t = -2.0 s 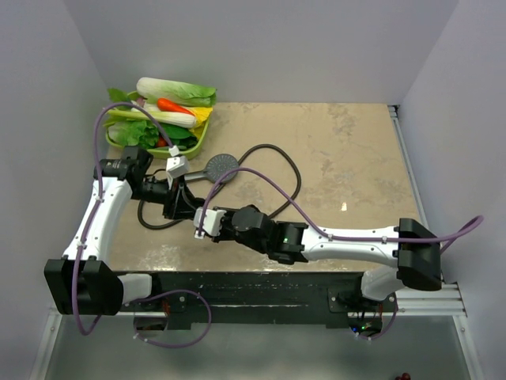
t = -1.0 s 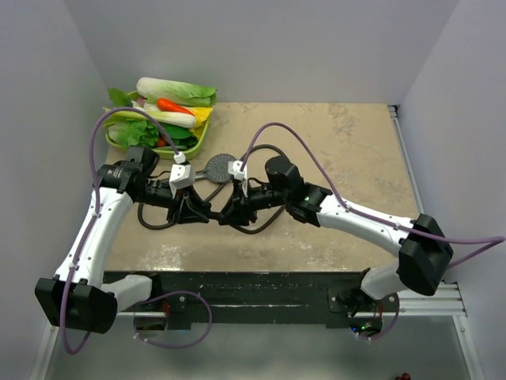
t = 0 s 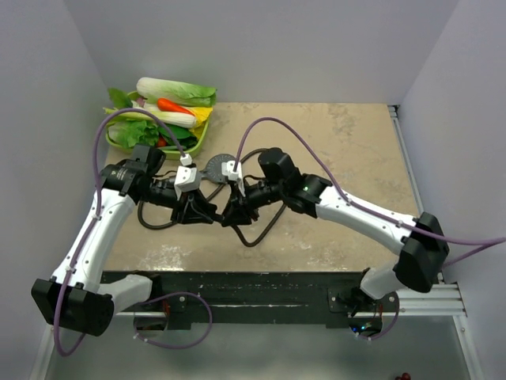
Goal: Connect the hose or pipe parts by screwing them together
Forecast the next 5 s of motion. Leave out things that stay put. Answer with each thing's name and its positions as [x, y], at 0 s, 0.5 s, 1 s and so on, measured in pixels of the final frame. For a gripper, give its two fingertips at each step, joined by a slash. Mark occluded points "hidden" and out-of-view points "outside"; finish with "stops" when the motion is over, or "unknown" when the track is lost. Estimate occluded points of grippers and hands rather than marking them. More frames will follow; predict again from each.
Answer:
dark flexible shower hose: [213, 198] [216, 197] [218, 196] stops
robot's right gripper: [222, 223]/[221, 216] [222, 222]/[223, 214] [223, 217]/[224, 210] [230, 224]/[233, 218] [227, 228]/[229, 221] [221, 231]/[223, 223] [220, 231]/[222, 224] [220, 227]/[222, 220] stops

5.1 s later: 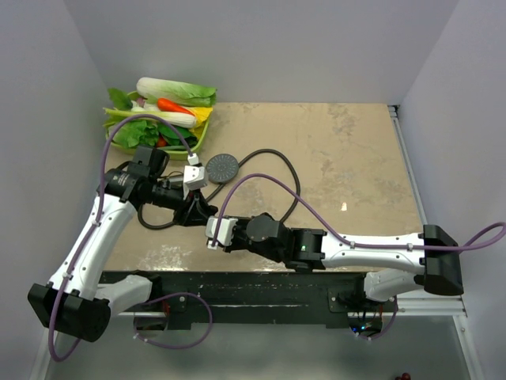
robot's right gripper: [220, 226]/[222, 218] [217, 225]/[219, 218] [221, 224]/[223, 217] [219, 215]/[222, 208] [228, 231]/[230, 224] [223, 226]/[226, 218] [220, 224]/[222, 217] [219, 225]/[221, 218] [218, 225]/[220, 218] [217, 227]/[219, 219] [217, 215]/[220, 208]

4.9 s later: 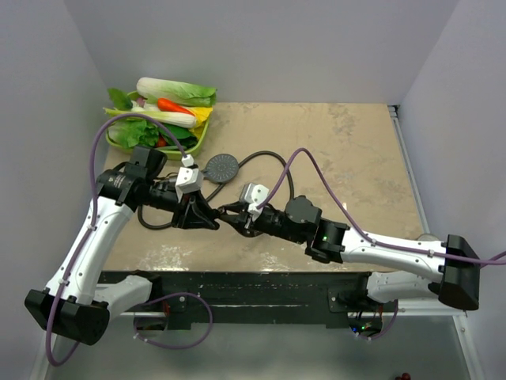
robot's right gripper: [218, 216]/[221, 208] [223, 225]/[226, 219] [226, 230]/[228, 223] [219, 228]/[221, 221] [218, 229]/[220, 222] [215, 229]/[217, 222] [213, 226]/[216, 219] [213, 225]/[216, 218] [217, 226]/[218, 219] [219, 225]/[219, 218] [218, 222]/[216, 218]

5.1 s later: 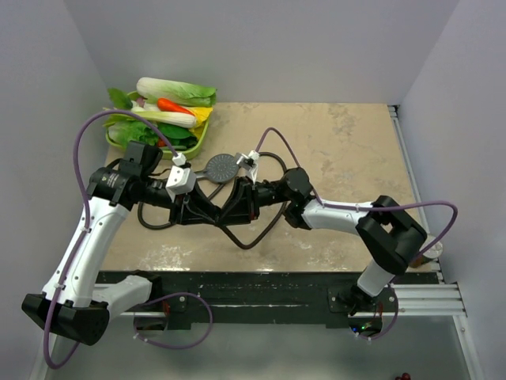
small black pipe fitting: [217, 216] [217, 215] [216, 209] [218, 186] [218, 194] [218, 195] stops
robot's left gripper: [219, 212]/[217, 222] [221, 212]/[218, 221] [224, 210]/[220, 219] [222, 182]/[222, 190] [221, 193]/[222, 199] stops
robot's right gripper: [217, 221]/[215, 218] [219, 223]/[216, 219] [223, 212]/[222, 203] [227, 237]/[229, 229] [224, 217]/[228, 210] [223, 211]/[227, 204] [220, 211]/[224, 204] stops

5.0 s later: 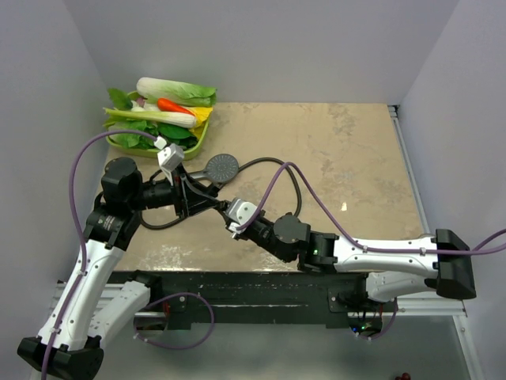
small black pipe fitting: [214, 197] [214, 197] [214, 197] [215, 197] [216, 198] [216, 202] [217, 206] [216, 210] [215, 214] [214, 216] [217, 199]
robot's left gripper: [217, 194]/[220, 200] [217, 193]/[220, 199] [217, 194]/[219, 200] [217, 193]/[219, 200] [219, 195]/[220, 203] [220, 200]/[220, 209] [220, 205]/[220, 214] [220, 209]/[219, 219] [220, 222]/[217, 231] [219, 213]/[217, 222] [226, 198]/[224, 203]
robot's right gripper: [219, 208]/[223, 202] [217, 211]/[221, 204] [215, 211]/[219, 205] [214, 211]/[218, 204] [216, 209]/[219, 202] [217, 214]/[220, 206] [220, 217]/[222, 210] [220, 218]/[221, 212] [231, 197]/[230, 190] [241, 214]/[241, 207] [229, 230]/[232, 222]

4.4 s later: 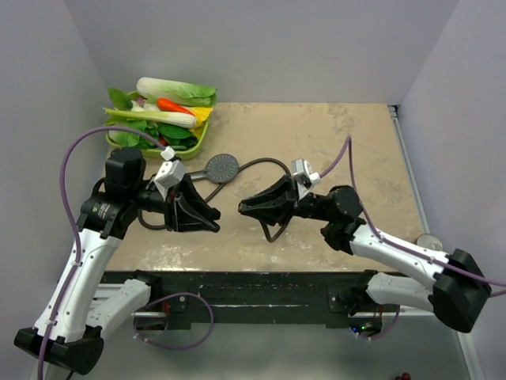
small black pipe fitting: [214, 218] [216, 201] [218, 184] [218, 179] [216, 179] [214, 179] [213, 177] [211, 174] [210, 171] [209, 173] [208, 176]
robot's left gripper: [219, 217]/[217, 226] [226, 200]/[225, 206] [227, 180]/[226, 183] [225, 177]/[224, 178] [222, 181]/[222, 181] [220, 181]/[220, 182] [219, 179]/[219, 180] [218, 178]/[218, 179] [217, 173]/[217, 175] [217, 173]/[216, 175] [216, 178]/[215, 182]
robot's right gripper: [241, 210]/[241, 203] [228, 232]/[230, 224] [232, 223]/[236, 215] [230, 217]/[235, 210] [224, 207]/[230, 201] [219, 204]/[225, 198] [220, 200]/[226, 193] [219, 199]/[225, 192] [218, 192]/[225, 185] [218, 192]/[224, 185] [217, 197]/[223, 190]

